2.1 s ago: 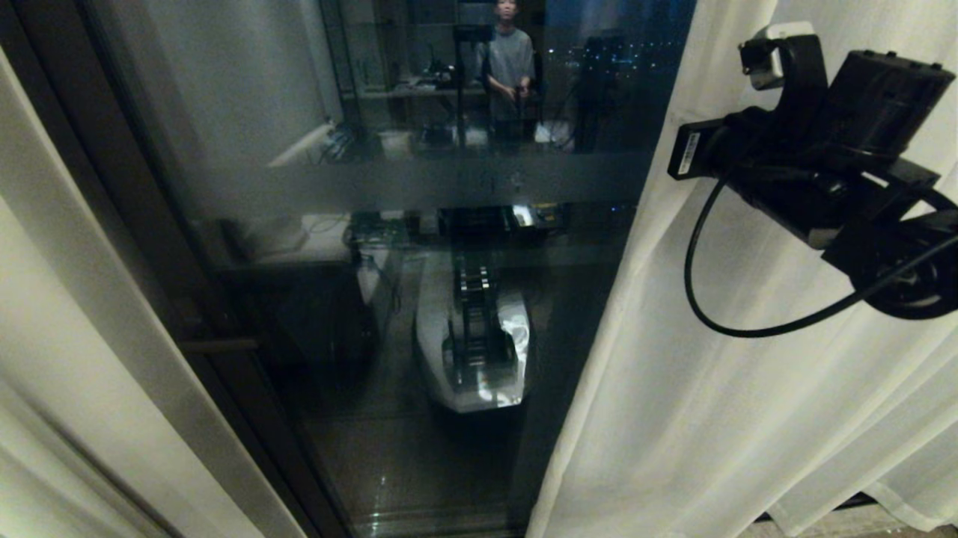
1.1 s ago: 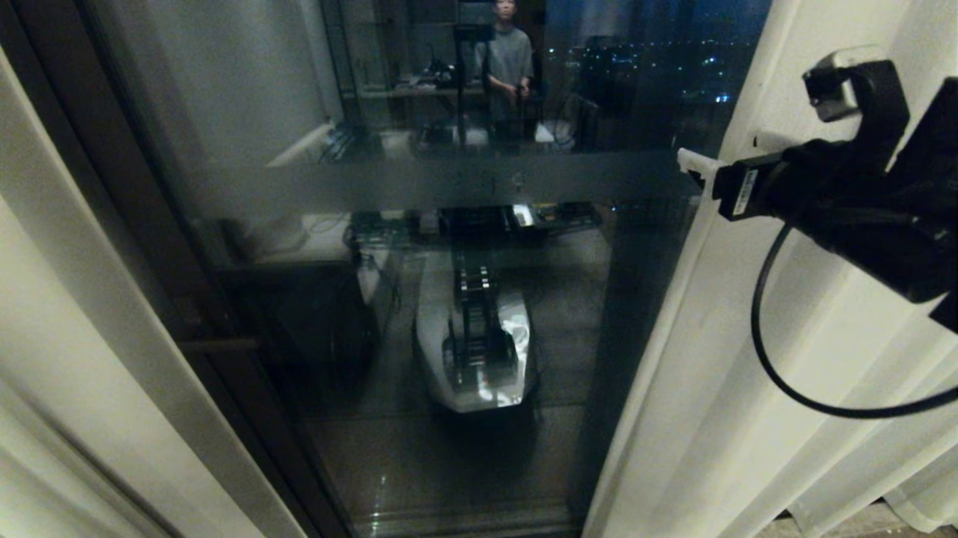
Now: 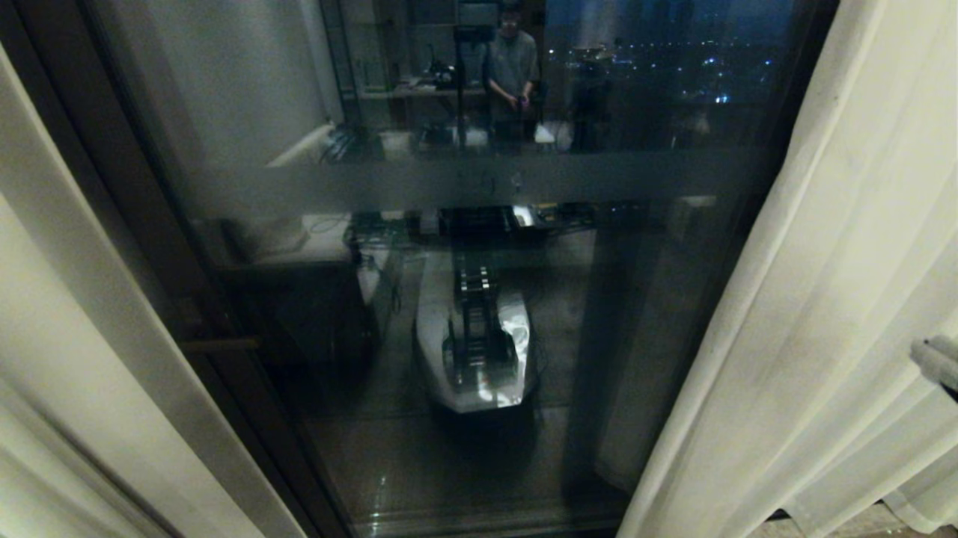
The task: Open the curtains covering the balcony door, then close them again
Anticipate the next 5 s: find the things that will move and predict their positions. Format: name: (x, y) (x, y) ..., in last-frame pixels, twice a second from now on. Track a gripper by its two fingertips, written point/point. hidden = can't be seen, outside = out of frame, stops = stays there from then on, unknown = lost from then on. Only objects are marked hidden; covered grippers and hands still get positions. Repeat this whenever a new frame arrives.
white sheer curtain: (841, 300) (831, 297) (820, 293) (817, 293) (819, 296) (822, 299) (824, 295) (829, 296) (842, 310) (855, 324) (859, 329)
white sheer curtain: (57, 481) (57, 481) (57, 481) (57, 481) (57, 481) (57, 481) (57, 481) (58, 479) (62, 473) (66, 467) (67, 465)
robot's right gripper: (922, 327)/(924, 326) (956, 496)/(957, 495) outside outside outside stops

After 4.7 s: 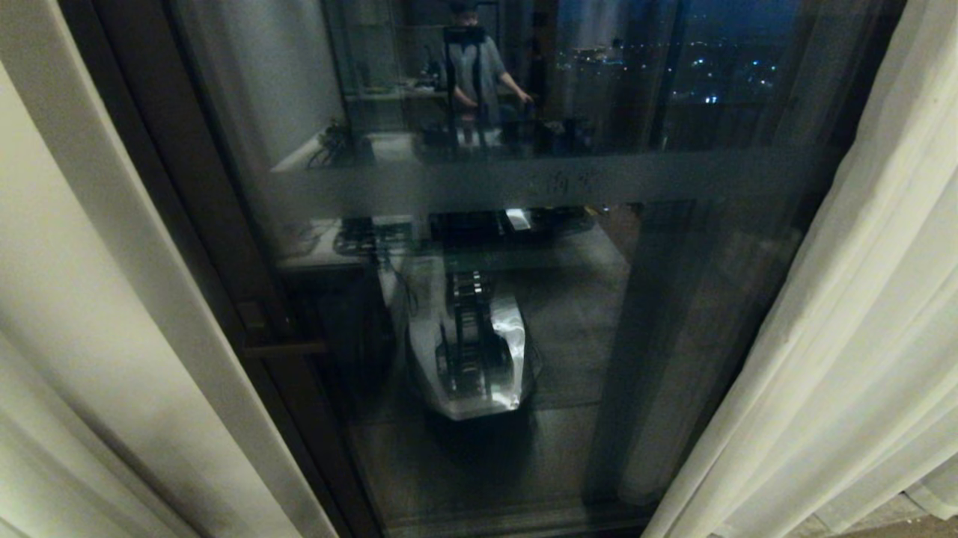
white sheer curtain: (859, 329) (862, 341) (876, 403) (880, 411) stops
white sheer curtain: (67, 465) (71, 454) (90, 400) (92, 395) stops

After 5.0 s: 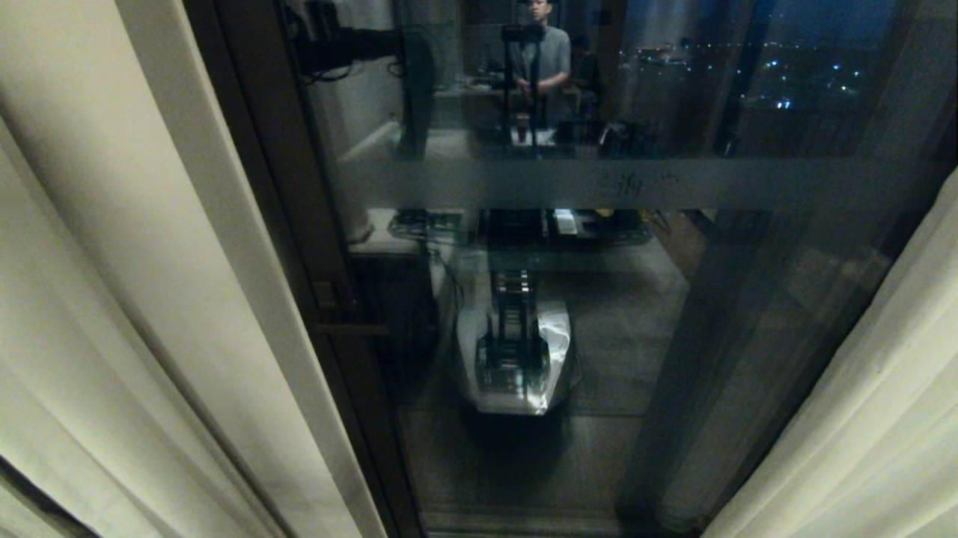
white sheer curtain: (93, 392) (93, 392) (93, 392) (93, 392) (94, 387) (96, 381) (101, 368) (120, 330) (143, 311) (154, 312) (156, 313)
robot's left gripper: outside outside outside outside outside outside outside (43, 70)/(46, 69) (129, 51)/(131, 51) (143, 72)/(145, 72) (127, 71)/(129, 70)

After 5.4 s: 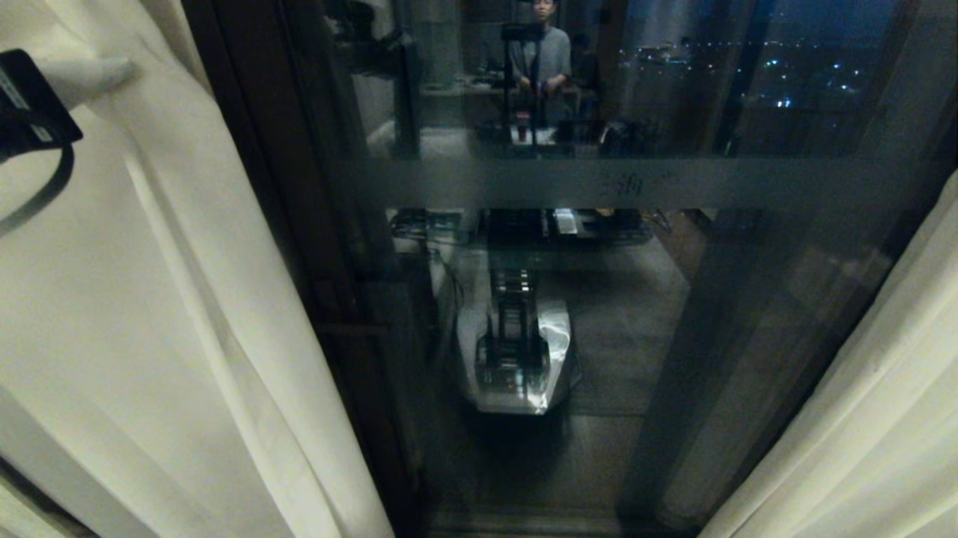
white sheer curtain: (883, 415) (871, 393) (842, 352) (812, 310) (774, 283) (730, 271) (680, 262) (631, 257) (593, 253) (578, 251) (602, 251)
white sheer curtain: (151, 311) (141, 305) (145, 307) (150, 310) (153, 312) (153, 313) (148, 317) (144, 322) (128, 327) (120, 329) (129, 329)
robot's left gripper: (122, 66)/(125, 65) (116, 60)/(119, 59) (120, 60)/(123, 60) (136, 68)/(139, 68) (141, 68)/(144, 68) (138, 65)/(141, 65) (119, 75)/(122, 75) (90, 75)/(92, 74) stops

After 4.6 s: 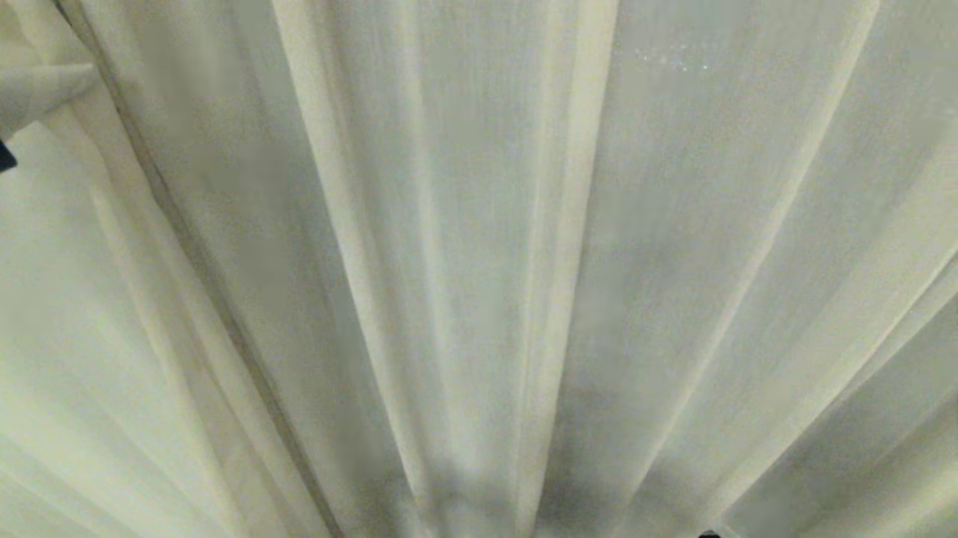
white sheer curtain: (576, 251) (607, 251) (611, 251) (611, 251) (613, 252) (623, 255) (627, 257) (616, 255) (601, 254) (588, 252) (569, 253)
white sheer curtain: (120, 329) (130, 329) (135, 329) (135, 328) (157, 296) (186, 289) (205, 291) (183, 303) (154, 310) (139, 329) (122, 359)
robot's left gripper: (88, 72)/(91, 72) (88, 71)/(91, 70) (96, 87)/(98, 87) (109, 74)/(111, 73) (207, 23)/(209, 22) (363, 20)/(365, 19) (360, 36)/(363, 35) (219, 33)/(222, 32) (158, 63)/(202, 53) (85, 127)/(170, 110) outside/(106, 178)

